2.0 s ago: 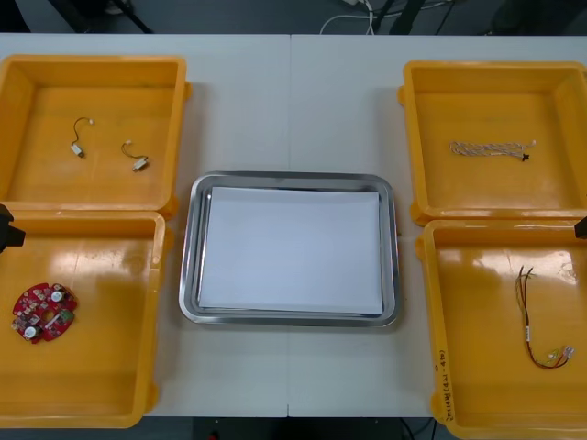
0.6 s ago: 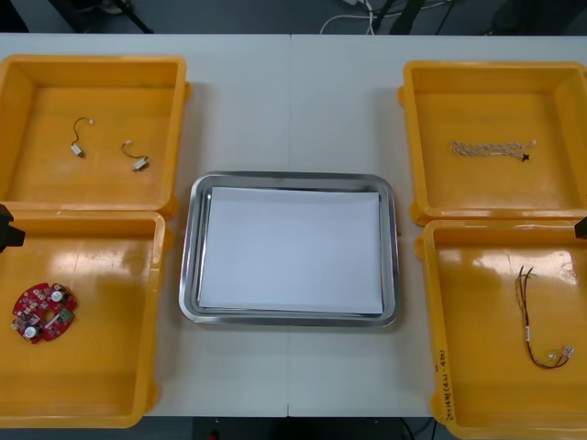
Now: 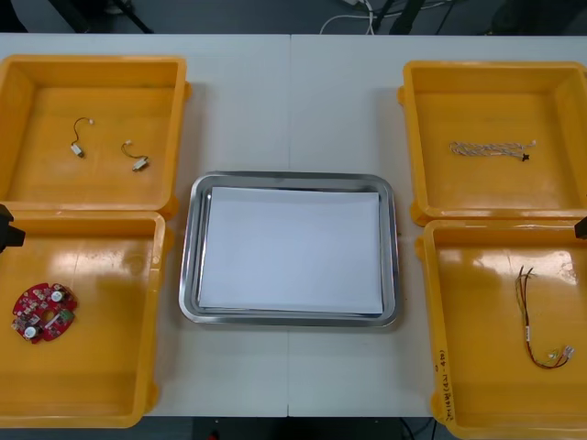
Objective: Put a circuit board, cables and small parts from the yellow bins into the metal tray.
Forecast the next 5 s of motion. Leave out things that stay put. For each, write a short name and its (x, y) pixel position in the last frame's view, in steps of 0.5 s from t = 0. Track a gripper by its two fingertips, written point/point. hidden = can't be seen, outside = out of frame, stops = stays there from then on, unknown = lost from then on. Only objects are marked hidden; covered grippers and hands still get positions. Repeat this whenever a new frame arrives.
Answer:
robot's left gripper: (23, 240)/outside (23, 240)/outside (23, 240)/outside (23, 240)/outside (23, 240)/outside (23, 240)/outside (35, 252)/outside (37, 260)/(1, 260) (36, 259)/outside (43, 271)/(7, 283) (55, 282)/(22, 296)
robot's right gripper: (576, 235)/outside (576, 235)/outside (576, 235)/outside (576, 235)/outside (576, 235)/outside (576, 235)/outside (577, 235)/outside (581, 223)/outside (561, 241)/outside (559, 279)/outside (553, 308)/(585, 316)

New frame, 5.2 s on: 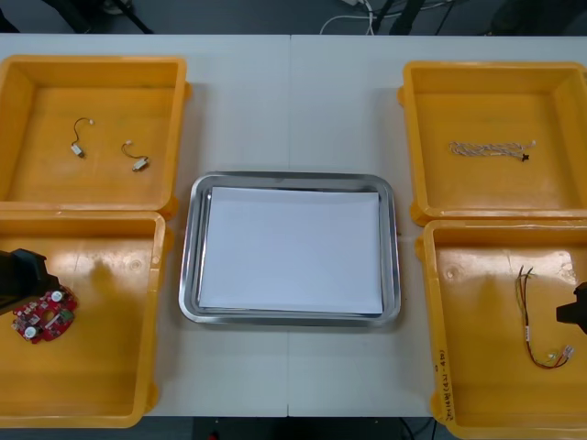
round red circuit board: (44, 313) (44, 313) (44, 313) (44, 313) (44, 313) (45, 310) (47, 305) (43, 307) (44, 290) (54, 243) (81, 209)
multicoloured wire harness: (539, 322) (539, 322) (539, 322) (539, 322) (539, 322) (539, 322) (539, 322) (538, 322) (537, 321) (541, 322) (555, 316)
robot's left gripper: (59, 285)/(26, 299) (70, 292)/(39, 306) (79, 306)/(50, 319) (81, 309)/(52, 323) (87, 308)/(58, 322) (74, 314)/(70, 316) (74, 314)/(70, 316) (73, 317)/(69, 319) (60, 311)/(55, 313) (77, 259)/(72, 261) (98, 227)/(93, 227)
robot's right gripper: (556, 315)/outside (551, 314)/(582, 321) (532, 327)/(562, 330) (526, 317)/(555, 318) (521, 321)/(550, 321) (518, 328)/(546, 328) (513, 329)/(541, 330) (506, 329)/(534, 329) (513, 324)/(525, 324) (518, 323)/(519, 323) (542, 319)/(543, 319)

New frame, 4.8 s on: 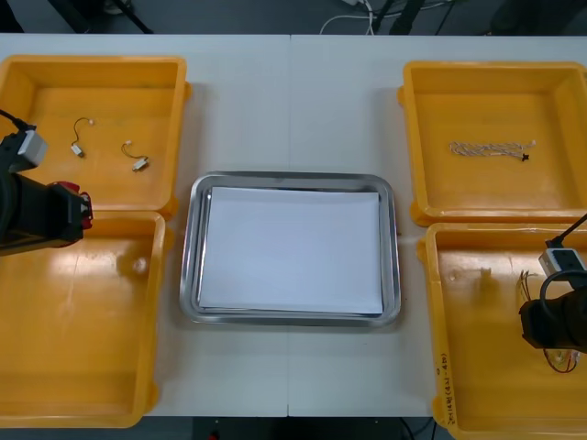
round red circuit board: (61, 214) (111, 205) (154, 218) (182, 228) hidden hidden (235, 257) (237, 267) (236, 276) (232, 278) hidden
multicoloured wire harness: (547, 324) (564, 308) hidden hidden hidden (561, 218) (514, 221) (478, 214) (457, 216) (452, 218) (452, 218)
robot's left gripper: (81, 234)/(76, 235) (131, 226)/(126, 226) (170, 241)/(165, 241) (193, 252)/(188, 251) (227, 261)/(223, 260) (237, 278)/(233, 277) (242, 272)/(238, 271) (249, 284)/(245, 283) (246, 293)/(242, 292) (242, 296)/(238, 295) (260, 295)/(233, 288)
robot's right gripper: (533, 327)/(534, 327) (567, 303)/(568, 303) outside outside outside (560, 235)/(561, 234) (514, 230)/(515, 230) (476, 223)/(477, 223) (456, 225)/(456, 225) stops

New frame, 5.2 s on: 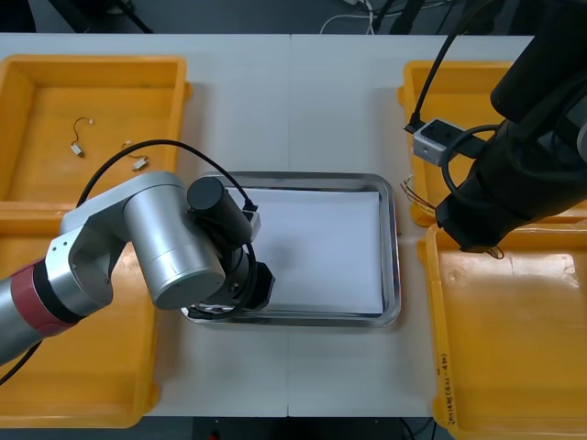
multicoloured wire harness: (452, 218) (423, 227) (393, 235) (366, 248) (345, 257) (332, 266) (330, 274) hidden hidden (332, 280) (332, 280)
robot's left gripper: (262, 294)/(234, 288) (249, 279)/(219, 275) (215, 255)/(182, 254) (177, 208)/(144, 213) (126, 169)/(94, 174) (82, 155)/(49, 156) (70, 137)/(39, 138) (64, 132)/(33, 135) (81, 142)/(53, 147) (87, 145)/(60, 151) (86, 145)/(59, 150)
robot's right gripper: (453, 228)/(454, 227) (448, 230)/(448, 229) (407, 240)/(407, 240) (367, 258)/(368, 258) (346, 265)/(346, 264) (336, 264)/(336, 263) (332, 282)/(332, 281) (338, 294)/(338, 293) (339, 292)/(340, 286) (339, 299)/(341, 270) (349, 284)/(354, 254)

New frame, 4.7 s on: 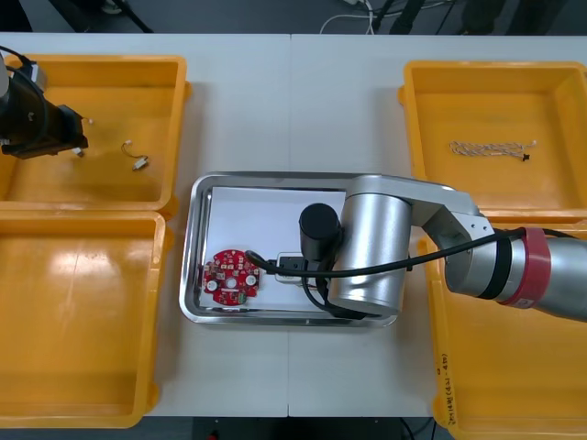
small silver part with wire: (81, 138) (81, 138) (81, 138) hidden hidden (82, 138) (88, 137) (90, 137) (86, 133) (87, 125) (116, 122)
robot's left gripper: (84, 145)/(58, 151) (89, 149)/(62, 151) (94, 150)/(68, 152) (95, 147)/(69, 149) (95, 147)/(69, 149) (94, 147)/(68, 149) (83, 148)/(77, 148) (85, 153)/(79, 154) (75, 145)/(69, 145) (63, 133)/(57, 133) (65, 125)/(58, 124)
robot's right gripper: (342, 297)/(344, 268) (357, 271)/(364, 241) (369, 195)/(384, 167) (408, 142)/(434, 125) (464, 127)/(494, 118) (502, 133)/(536, 128) (521, 128)/(557, 128) (506, 118)/(539, 124) (505, 114)/(535, 124) (503, 119)/(532, 129) (500, 124)/(522, 141)

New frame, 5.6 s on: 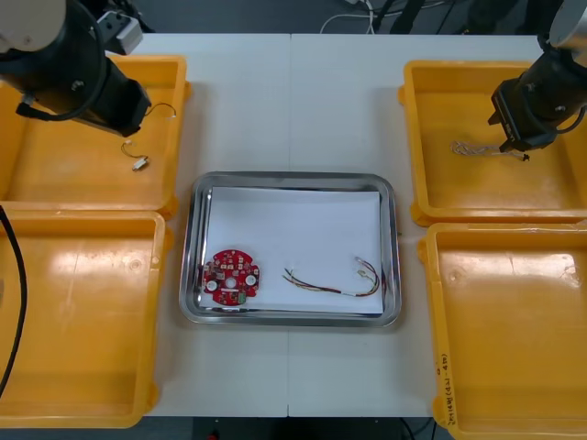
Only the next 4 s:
small silver part with wire: (151, 119) (184, 148) (218, 177) (237, 196) (237, 200) stops
robot's left gripper: (133, 126)/(127, 124) (188, 161)/(181, 160) (222, 186)/(216, 185) (229, 203)/(223, 203) (232, 209)/(227, 209) (228, 211)/(222, 211) (241, 210)/(214, 209) (236, 213)/(208, 211) (208, 187)/(177, 189)
robot's right gripper: (491, 127)/(500, 151) (489, 143)/(498, 166) (490, 134)/(498, 157) (484, 138)/(493, 161) (482, 130)/(494, 152) (482, 138)/(497, 159) (487, 126)/(501, 147) (487, 138)/(502, 158) (483, 144)/(496, 166)

